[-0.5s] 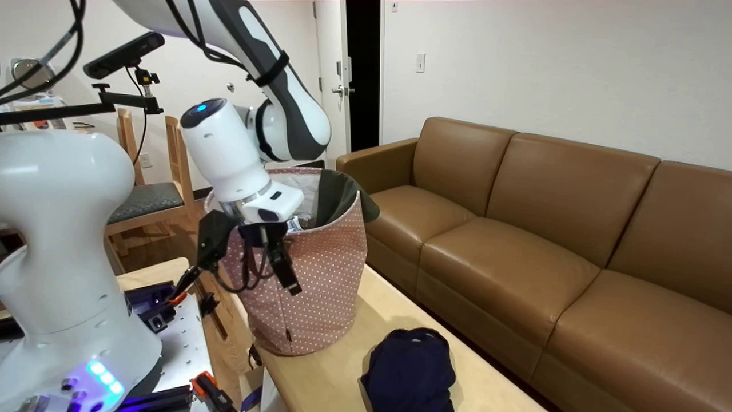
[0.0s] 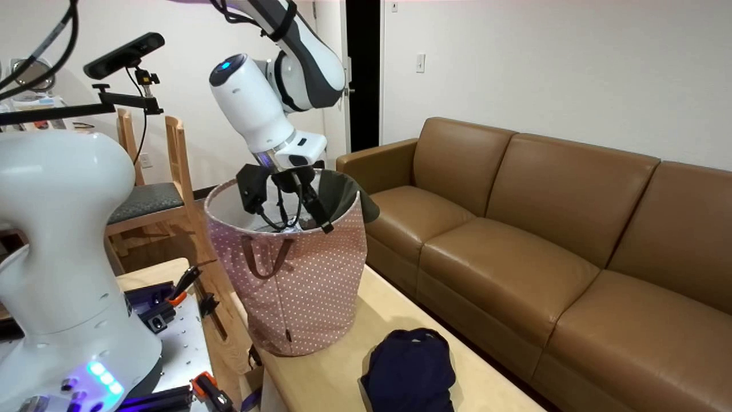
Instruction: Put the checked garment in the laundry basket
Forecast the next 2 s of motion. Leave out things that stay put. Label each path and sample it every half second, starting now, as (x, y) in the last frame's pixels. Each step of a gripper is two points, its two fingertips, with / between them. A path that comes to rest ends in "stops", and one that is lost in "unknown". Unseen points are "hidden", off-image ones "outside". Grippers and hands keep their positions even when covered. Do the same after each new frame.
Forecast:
gripper: (330, 230)/(318, 210) (308, 250)/(299, 227) (308, 249)/(298, 226) (302, 259)/(301, 232) (294, 264)/(308, 234)

